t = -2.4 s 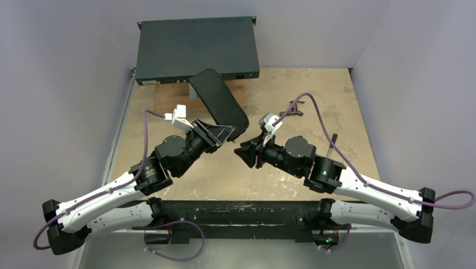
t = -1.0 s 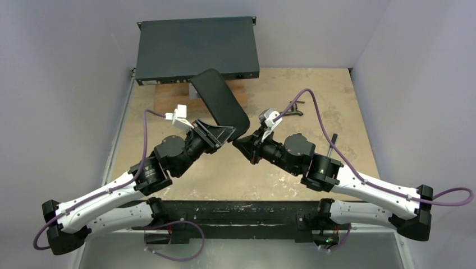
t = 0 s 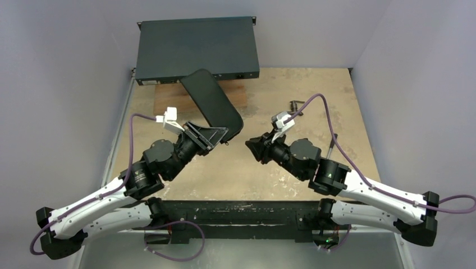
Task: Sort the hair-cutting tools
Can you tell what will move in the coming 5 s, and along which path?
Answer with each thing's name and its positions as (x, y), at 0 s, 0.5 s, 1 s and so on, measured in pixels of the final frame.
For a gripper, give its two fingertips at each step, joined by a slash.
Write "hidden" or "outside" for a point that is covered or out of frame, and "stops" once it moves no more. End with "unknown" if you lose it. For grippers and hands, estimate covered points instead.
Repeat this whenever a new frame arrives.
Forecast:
robot's right gripper: (246, 141)/(250, 138) (231, 148)/(236, 142) (230, 144)/(234, 139) (229, 143)/(233, 138) (230, 139)/(231, 138) (230, 139)/(231, 138) (235, 140)/(236, 139) (244, 139)/(245, 138) (239, 148)/(245, 142) (224, 144)/(231, 136) (227, 140)/(232, 135)

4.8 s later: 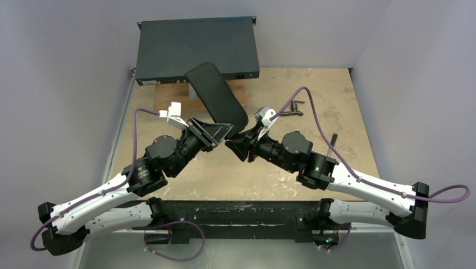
robot's right gripper: (226, 141)/(231, 135) (228, 140)/(233, 134) (229, 139)/(232, 135) (229, 138)/(232, 135) (231, 137)/(235, 132) (229, 136)/(231, 133) (227, 137)/(229, 134) (228, 137)/(229, 136) (229, 138)/(230, 137) (235, 140)/(236, 139) (245, 136)/(246, 135)

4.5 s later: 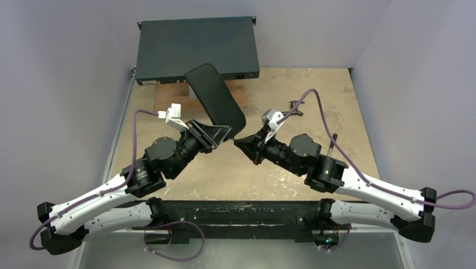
black zippered case: (215, 102) (215, 105) (218, 118) (234, 146) (231, 161) (226, 174) (226, 181) (232, 180) (237, 173) (240, 168) (248, 150)
robot's left gripper: (226, 127)/(229, 126) (224, 129)/(227, 129) (222, 144)/(225, 145) (226, 171)/(228, 173) (225, 195)/(227, 197) (213, 198)/(213, 203) (209, 201)/(208, 207) (213, 198)/(212, 203) (217, 190)/(218, 195) (214, 167)/(219, 185) (203, 148)/(214, 161)
robot's right gripper: (235, 140)/(236, 139) (245, 136)/(247, 135) (249, 134)/(250, 133) (257, 124)/(258, 123) (265, 113)/(268, 111) (258, 131)/(275, 117) (254, 154)/(255, 131) (248, 160)/(246, 137) (244, 159)/(244, 150) (246, 153)/(246, 150) (261, 134)/(262, 133)

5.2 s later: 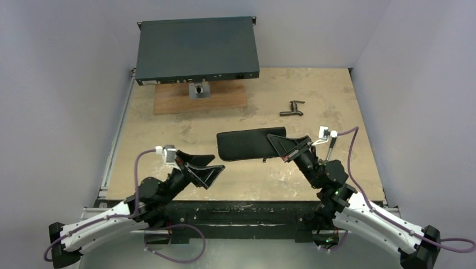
black zippered case: (251, 144) (256, 142) (258, 141) (249, 142) (241, 142) (218, 155) (212, 166) (216, 166) stops
robot's left gripper: (214, 155)/(224, 165) (236, 150)/(244, 158) (237, 140)/(240, 153) (241, 140)/(242, 144) (231, 139)/(232, 140) (211, 156)/(213, 153) (208, 169)/(210, 165) (212, 169)/(213, 165) stops
robot's right gripper: (269, 134)/(269, 135) (275, 132)/(274, 133) (279, 133)/(278, 134) (269, 133)/(269, 133) (268, 135)/(275, 133) (264, 151)/(276, 147) (247, 177)/(257, 171) (245, 179)/(247, 178) (244, 175)/(245, 175) stops

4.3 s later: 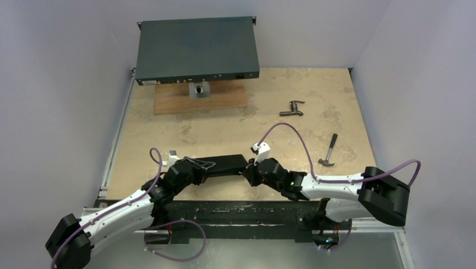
black zippered case: (217, 166) (217, 166) (217, 166) (217, 166) (217, 165) (218, 165) (219, 165) (219, 166) (217, 168) (214, 167) (218, 136)
robot's left gripper: (213, 169)/(214, 165) (213, 169)/(214, 165) (214, 169)/(215, 165) (214, 169)/(215, 165) (214, 170)/(215, 166) (215, 169)/(216, 165) (215, 168)/(217, 165) (215, 168)/(217, 165) (212, 170)/(214, 167) (210, 167)/(212, 164) (210, 135)/(212, 134)
robot's right gripper: (243, 173)/(244, 172) (242, 172)/(243, 171) (236, 174)/(241, 172) (235, 179)/(244, 175) (236, 178)/(243, 176) (235, 175)/(239, 174) (237, 174)/(238, 174) (238, 172)/(239, 172) (248, 166)/(249, 166) (243, 171)/(248, 168) (238, 159)/(243, 154)

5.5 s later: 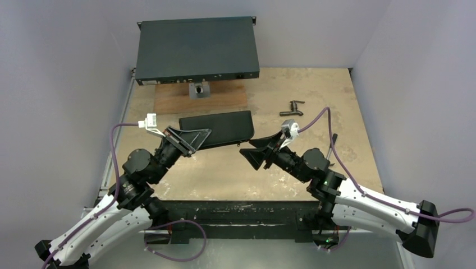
black zippered case: (216, 130) (216, 130) (215, 128) (207, 129) (205, 134) (211, 141) (221, 142) (228, 139) (232, 134) (235, 137) (237, 141)
robot's left gripper: (208, 130)/(210, 129) (208, 130)/(210, 129) (207, 128)/(209, 127) (203, 128)/(204, 127) (188, 133)/(189, 134) (200, 139)/(201, 140) (210, 141)/(210, 141) (224, 141)/(224, 144) (236, 138)/(236, 140) (237, 135)/(239, 137) (232, 142)/(237, 145)
robot's right gripper: (241, 149)/(249, 140) (237, 147)/(245, 139) (235, 145)/(240, 139) (237, 153)/(244, 138) (247, 141)/(247, 130) (243, 142)/(237, 131) (238, 142)/(236, 140) (244, 140)/(244, 139) (246, 136)/(245, 135) (249, 138)/(249, 137) (251, 145)/(251, 144)

